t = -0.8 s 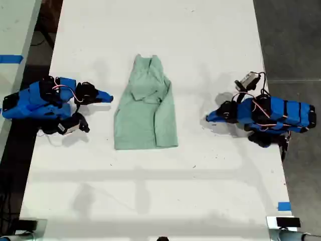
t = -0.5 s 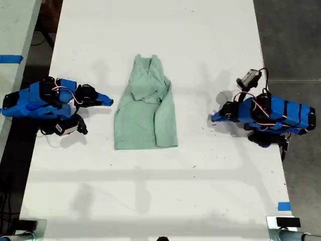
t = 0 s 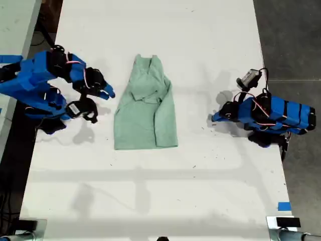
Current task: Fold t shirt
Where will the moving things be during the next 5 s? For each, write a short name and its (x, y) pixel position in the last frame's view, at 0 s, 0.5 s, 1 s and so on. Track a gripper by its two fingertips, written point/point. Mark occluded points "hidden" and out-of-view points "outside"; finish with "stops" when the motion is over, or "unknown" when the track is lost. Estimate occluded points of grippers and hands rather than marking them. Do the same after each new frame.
robot's left gripper: (113, 99)/(115, 98) (115, 121)/(123, 120) (117, 123)/(117, 122) (135, 119)/(135, 119) (145, 118)/(156, 119) (144, 103)/(145, 103) (127, 103)/(127, 103) (118, 109)/(118, 109) (116, 110)/(116, 110) (114, 107)/(114, 107) (114, 107)/(114, 107)

